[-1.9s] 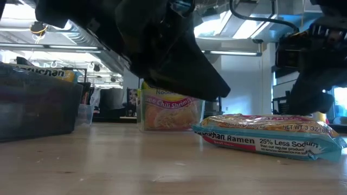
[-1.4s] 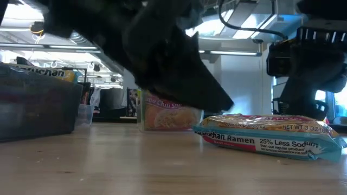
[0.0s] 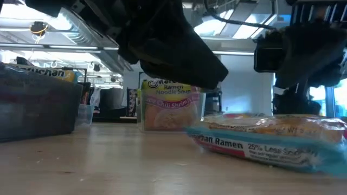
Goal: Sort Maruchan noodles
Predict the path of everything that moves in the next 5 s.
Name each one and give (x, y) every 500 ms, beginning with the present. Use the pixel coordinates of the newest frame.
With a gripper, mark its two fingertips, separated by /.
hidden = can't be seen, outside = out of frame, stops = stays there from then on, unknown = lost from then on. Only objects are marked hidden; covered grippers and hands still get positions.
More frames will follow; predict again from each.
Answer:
teal beef ramen packet: (273, 142) (282, 138) (291, 132) (290, 135) (286, 127) (258, 93) (242, 73) (229, 66) (232, 66) (201, 41) (190, 3)
robot's left gripper: (219, 85)/(228, 79) (213, 146)/(223, 141) (221, 142)/(233, 138) (220, 131)/(231, 128) (183, 96)/(180, 87) (183, 44)/(186, 29) (202, 43)/(212, 11) (210, 56)/(219, 22) (211, 49)/(215, 31) (193, 16)/outside outside
robot's right gripper: (273, 90)/(270, 128) (293, 113)/(297, 145) (280, 107)/(281, 147) (261, 105)/(256, 134) (267, 99)/(259, 114) (244, 65)/(235, 76) (228, 33)/(218, 46) (223, 27)/(213, 39) (217, 26)/(209, 40) (298, 28)/(273, 53) (271, 42)/(255, 59)

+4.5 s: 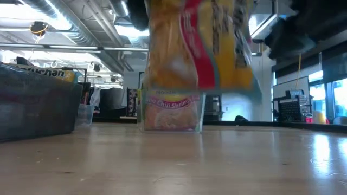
teal beef ramen packet: (201, 41) (190, 3) (192, 2) (195, 2) (198, 1) (175, 28) (169, 33) (169, 35) (169, 38) (169, 41) (142, 22)
robot's left gripper: (193, 16)/outside outside outside outside outside outside outside outside (178, 43)/(179, 31) (176, 39)/(177, 32) (149, 17)/(146, 9)
robot's right gripper: (298, 28)/(273, 53) (271, 42)/(255, 59) (226, 13)/(212, 35) outside outside (181, 53)/(180, 57) (177, 51)/(176, 57) (176, 57)/(175, 63) (179, 62)/(178, 67) (177, 58)/(176, 64) (206, 8)/(194, 31)

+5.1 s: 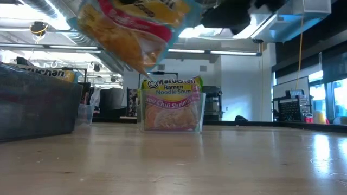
teal beef ramen packet: (136, 17) (57, 8) (19, 5) (29, 39) (38, 72) (44, 90) (46, 94) (46, 93) stops
black plastic bin: (31, 103) (31, 103) (31, 103) (34, 103) (36, 103) (40, 103) stops
yellow and teal Maruchan ramen packet: (41, 95) (41, 95) (41, 95) hidden hidden hidden (60, 96) stops
robot's left gripper: (138, 13)/(134, 6) (70, 0)/outside outside (27, 30)/(17, 22) (41, 70)/(35, 66) (52, 76)/(48, 71) (45, 93)/(41, 89) (47, 68)/(39, 58) (70, 23)/(66, 7) outside (96, 8)/outside
robot's right gripper: outside/(203, 24) (244, 2)/(225, 25) (246, 3)/(226, 26) (242, 27)/(224, 44) (240, 34)/(222, 50) (239, 33)/(222, 50) (239, 33)/(222, 49) (239, 33)/(222, 49) (237, 28)/(220, 46) (266, 2)/(239, 30) outside

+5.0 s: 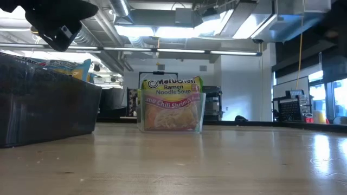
teal beef ramen packet: hidden hidden (344, 125) (322, 132) (312, 134) (312, 134) (313, 134) (313, 134) (309, 118) (305, 99) (277, 77)
robot's left gripper: (96, 8)/outside (97, 8)/outside (99, 10)/outside (107, 15)/outside outside (275, 26)/outside (280, 113)/(307, 109) (278, 125)/(303, 124) (273, 128)/(297, 129) (243, 79)/(260, 71) (162, 31)/(153, 11)
robot's right gripper: outside outside outside outside/(340, 122) (346, 75)/(318, 92) (344, 108)/(332, 124) (346, 115)/(342, 137) (334, 117)/(335, 156) (321, 97)/(315, 140) (307, 82)/(300, 101) (267, 36)/(261, 46)

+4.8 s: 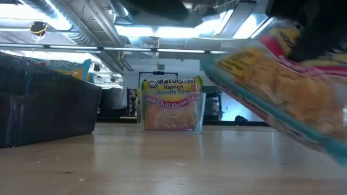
teal beef ramen packet: (290, 86) (257, 63) (231, 50) (219, 49) (219, 40) (222, 24) (232, 33) (235, 30) (235, 23) (235, 17) (237, 22)
robot's left gripper: (189, 21)/outside (175, 10)/outside (182, 16)/outside (191, 47)/(192, 11) (190, 36)/(189, 19) (197, 7)/outside (217, 25)/(223, 17) (216, 18)/(222, 9) (215, 15)/(222, 6) outside outside
robot's right gripper: (288, 62)/(281, 73) (250, 25)/(241, 37) (224, 23)/(218, 35) (207, 12)/(203, 26) outside/(233, 14) outside/(332, 102) (321, 71)/(288, 87) (304, 49)/(271, 75) (262, 10)/(234, 43) outside/(229, 6) (236, 1)/(229, 11)

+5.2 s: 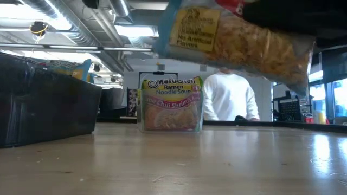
teal beef ramen packet: (48, 91) (48, 91) (48, 91) (48, 91) (48, 91) (48, 91) (48, 91) (48, 91) (53, 92) (61, 93) (61, 93)
teal beef ramen packet: (239, 30) (221, 46) (217, 48) (212, 49) (211, 47) (177, 35) (88, 8) (34, 24) (33, 35) (43, 42) (51, 43)
black plastic bin: (41, 103) (41, 103) (41, 103) (41, 103) (41, 103) (41, 103) (41, 103) (41, 103) (45, 104) (50, 105) (50, 105)
robot's left gripper: outside outside outside outside (206, 37)/(210, 7) (195, 17)/(195, 12) outside outside (28, 29)/(25, 27) (47, 30)/(45, 29) (54, 31)/(53, 31)
robot's right gripper: (239, 14)/(231, 22) (223, 39)/(215, 45) (214, 41)/(207, 48) (209, 47)/(203, 53) (207, 43)/(201, 50) (219, 20)/(200, 44) outside/(237, 11) outside/(236, 16) outside/(236, 16) outside/(213, 20) (86, 14)/(103, 28)

